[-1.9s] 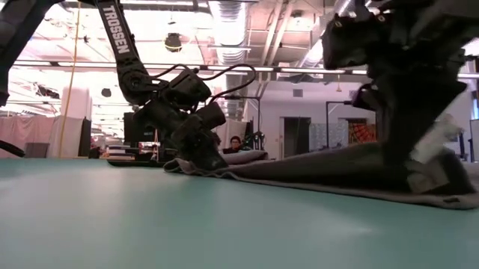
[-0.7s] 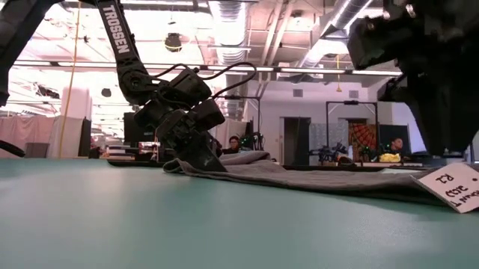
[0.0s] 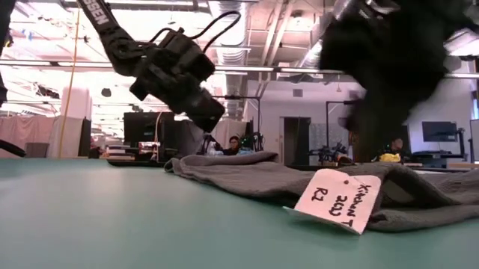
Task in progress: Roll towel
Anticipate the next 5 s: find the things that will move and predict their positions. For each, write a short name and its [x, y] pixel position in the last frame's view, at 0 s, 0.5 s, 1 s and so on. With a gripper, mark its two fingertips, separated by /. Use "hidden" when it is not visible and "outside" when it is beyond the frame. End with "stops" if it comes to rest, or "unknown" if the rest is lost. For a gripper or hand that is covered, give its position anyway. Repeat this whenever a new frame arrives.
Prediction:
gray towel: [341, 190] [321, 194] [273, 203] [269, 203] [245, 200] [175, 190] [123, 185] stops
left gripper: [206, 132]/[212, 130] [191, 151]/[210, 142] [213, 143]/[222, 142] [176, 160]/[198, 154] [150, 176]/[170, 171] [135, 146]/[146, 144] [115, 96]/[129, 97] [86, 101]/[118, 107] [47, 98]/[109, 113] [37, 110]/[102, 118] [27, 121]/[95, 124]
right gripper: [357, 161]/[370, 160] [365, 159]/[376, 159] [364, 160]/[382, 161] [299, 144]/[320, 147] [319, 170]/[330, 172] [324, 161]/[337, 163] [281, 154]/[286, 155] [284, 160]/[289, 161] [286, 153]/[292, 155] [312, 140]/[318, 143] [338, 127]/[345, 132]

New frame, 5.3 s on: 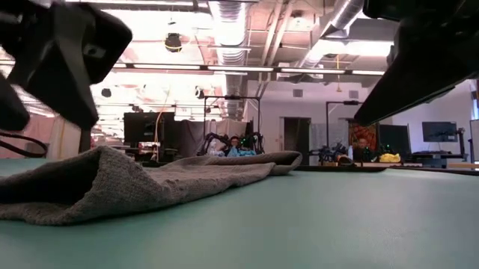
gray towel: [123, 185] [123, 185] [123, 184] [121, 172] [128, 151] [134, 155] [138, 178] [152, 194] [201, 188] [251, 181] [251, 181]
left gripper: [21, 129]/[91, 128] [45, 163]/[98, 148] [72, 186]/[104, 162] [112, 134]/[127, 124] [143, 75]/[155, 65] [117, 84]/[127, 75] [52, 139]/[63, 131] [0, 183]/[11, 176] outside outside outside
right gripper: [353, 120]/[361, 126] [341, 121]/[348, 128] [331, 122]/[338, 129] [330, 121]/[338, 129] [329, 118]/[336, 125] [314, 131]/[321, 137] [290, 154]/[298, 158] [276, 168]/[285, 171] [300, 144]/[308, 148] [323, 120]/[332, 126] [347, 137]/[359, 143]

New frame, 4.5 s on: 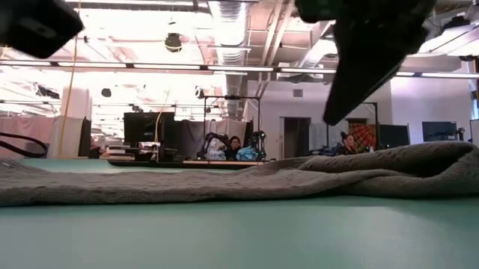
gray towel: [251, 181] [251, 181] [251, 181] [251, 181] [234, 171] [237, 137] [235, 103] [188, 128] [170, 134] [172, 128] [154, 117]
right gripper: [323, 120]/[332, 126] [347, 137]/[359, 143] [371, 155]/[386, 160] [394, 173]/[414, 178] [385, 176]/[403, 181] [367, 116]/[382, 119] [346, 30]/[356, 32] [340, 48]/[347, 51] [308, 111]/[316, 121] [288, 176]/[298, 192] [334, 163]/[343, 173]

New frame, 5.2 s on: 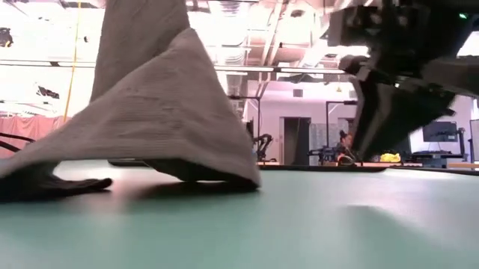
gray towel: [146, 114] [125, 114] [120, 113] [116, 112] [117, 111] [119, 111] [124, 109] [128, 108] [141, 108] [166, 112] [167, 117]
right gripper: [352, 154]/[361, 161] [209, 130]/[215, 138] [192, 144]/[198, 152] [183, 165]/[188, 173] [164, 178]/[164, 186] [147, 179]/[135, 187] [152, 148]/[141, 156] [155, 118]/[142, 123] [212, 159]/[207, 164] [288, 108]/[295, 113] [302, 85]/[311, 92]

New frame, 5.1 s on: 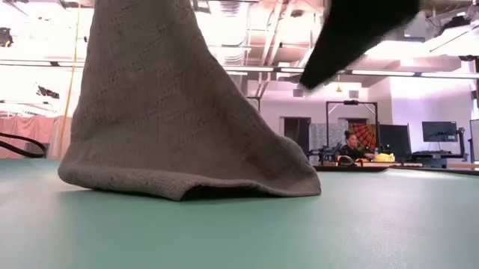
gray towel: [165, 118] [163, 118] [213, 108] [299, 49] [239, 78] [232, 121] [246, 184] [251, 187] [252, 189] [277, 194] [284, 187]
left gripper: outside outside outside outside [112, 7]/[120, 5] [70, 70]/[78, 68] [0, 163]/[5, 160] [4, 165]/[11, 161] [20, 164]/[41, 158] [94, 173]/[102, 170] [113, 158]/[120, 156]
right gripper: [299, 82]/[309, 90] [260, 157]/[266, 164] [308, 52]/[318, 58] outside [379, 31]/[385, 34] [377, 43]/[383, 45] outside outside outside outside [478, 138]/[478, 143]

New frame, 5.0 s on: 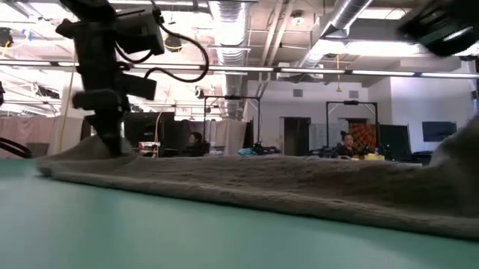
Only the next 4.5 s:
gray towel: [284, 187] [284, 194] [284, 200] [287, 203] [299, 210] [281, 203] [262, 200] [262, 200] [269, 202] [288, 205]
left gripper: [113, 158]/[120, 156] [104, 156]/[109, 155] [127, 154]/[135, 153] [105, 177]/[120, 176] [118, 172]/[130, 171] [118, 165]/[124, 164] [131, 149]/[138, 148] [159, 159]/[170, 155] [165, 196]/[181, 190] [187, 212]/[210, 205]
right gripper: [478, 138]/[478, 143] [478, 161]/[478, 164] outside [382, 183]/[412, 184] [374, 165]/[392, 169] [333, 122]/[347, 131] [356, 128]/[388, 129] [391, 155]/[435, 143] [397, 170]/[426, 170] [414, 197]/[433, 208]

